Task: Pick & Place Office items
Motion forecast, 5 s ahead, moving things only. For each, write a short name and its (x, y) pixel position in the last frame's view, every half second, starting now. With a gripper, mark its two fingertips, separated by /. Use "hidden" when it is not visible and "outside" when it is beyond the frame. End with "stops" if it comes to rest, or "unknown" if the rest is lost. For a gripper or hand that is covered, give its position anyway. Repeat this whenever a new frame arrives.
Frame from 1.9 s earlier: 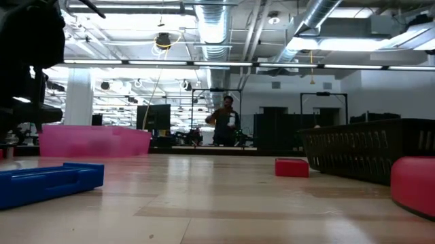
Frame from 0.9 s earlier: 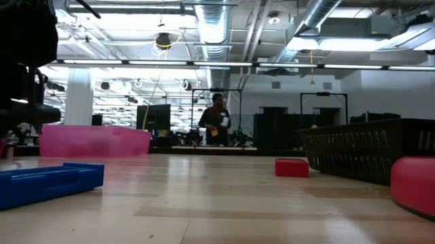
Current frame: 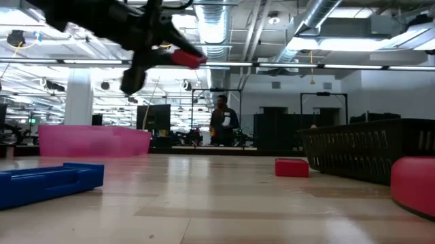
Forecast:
red rectangular stamp: (188, 59) (239, 63) (283, 70) (317, 82) (321, 86) (340, 134) (339, 155) (335, 161) stops
blue rectangular stamp: (42, 186) (42, 186) (42, 186) (42, 186) (42, 186) (42, 186) (42, 186) (45, 187) (53, 190) (61, 193) (70, 195)
robot's left gripper: (198, 65)/(200, 59) (234, 61)/(236, 55) (301, 70)/(304, 63) (332, 83)/(335, 77) (328, 92)/(331, 86) (336, 79)/(343, 61) (290, 96)/(299, 80) (161, 104)/(171, 88) (82, 119)/(119, 86) (49, 185)/(119, 140) (58, 226)/(139, 185)

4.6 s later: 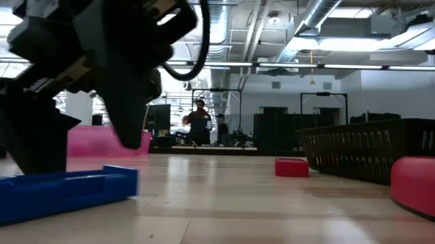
blue rectangular stamp: (63, 194) (72, 195) (81, 196) (90, 197) (89, 197) (89, 197) (88, 197) (91, 197) (113, 194) (147, 188) (181, 182)
robot's left gripper: (56, 195)/(130, 149) (48, 236)/(128, 199) (118, 210)/(165, 186) (152, 199)/(175, 186) (196, 130)/(213, 103) (86, 78)/outside (58, 169)/(11, 140) (55, 201)/outside (56, 243)/outside (68, 235)/outside (122, 207)/(129, 210)

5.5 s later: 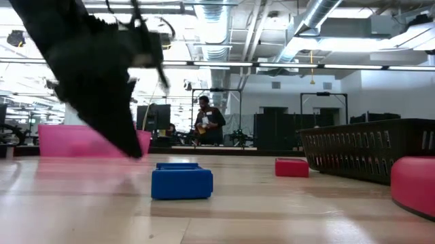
blue rectangular stamp: (181, 182) (181, 182) (165, 170) (171, 169) (186, 151) (261, 84) (326, 74) (370, 108) hidden hidden hidden
robot's left gripper: (130, 158)/(136, 161) (144, 131)/(125, 107) (179, 163)/(192, 160) (175, 172)/(192, 178) (172, 178)/(185, 181) (271, 73)/(282, 56) (322, 79)/(334, 63) (357, 104)/(375, 90) (313, 66)/(330, 48) (179, 36)/(184, 20) (156, 30)/(158, 11)
robot's right gripper: outside outside outside outside outside outside outside outside outside outside outside/(301, 15)

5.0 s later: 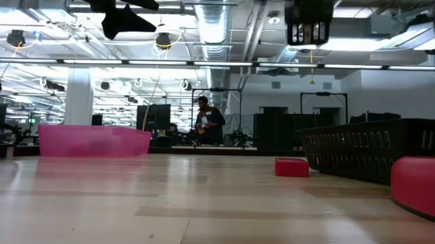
red rectangular stamp: (292, 167) (292, 167) (292, 167) (292, 167) (291, 165) (290, 162) (292, 162) (293, 162) (296, 161) (300, 161) (300, 161)
robot's left gripper: (156, 30)/(158, 11) (155, 26)/(156, 7) (153, 19)/outside (154, 15)/outside (154, 14)/outside (155, 10)/outside (155, 10)/outside (155, 9)/outside (154, 8)/outside (154, 5)/outside outside
robot's right gripper: outside/(301, 15) (257, 47)/(266, 87) (312, 134)/(309, 152) (295, 161)/(288, 171) (279, 169)/(274, 172) (261, 164)/(262, 162) (255, 144)/(257, 150) (287, 173)/(286, 173) (282, 171)/(284, 168) (248, 104)/(259, 107) (268, 122)/(291, 125)

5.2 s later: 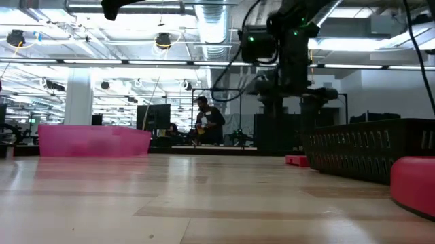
red rectangular stamp: (300, 161) (300, 161) (300, 161) (300, 161) (302, 161) (343, 138) (384, 116) (410, 108) (384, 152) (381, 166) (381, 166)
robot's right gripper: (276, 132)/(302, 134) (283, 149)/(313, 151) (278, 151)/(308, 154) (280, 166)/(310, 166) (289, 167)/(305, 167) (244, 126)/(258, 132) (320, 90)/(334, 98) (406, 110)/(390, 114) (379, 121)/(373, 121) (385, 101)/(417, 107) (432, 142)/outside

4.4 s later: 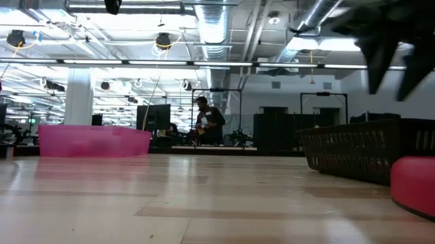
robot's right gripper: (370, 95)/(395, 101) outside outside outside (423, 175)/outside (366, 149)/(393, 155) (401, 117)/(409, 125) (429, 155)/(419, 152) outside/(424, 176) (393, 156)/(393, 155) (348, 59)/(353, 73)

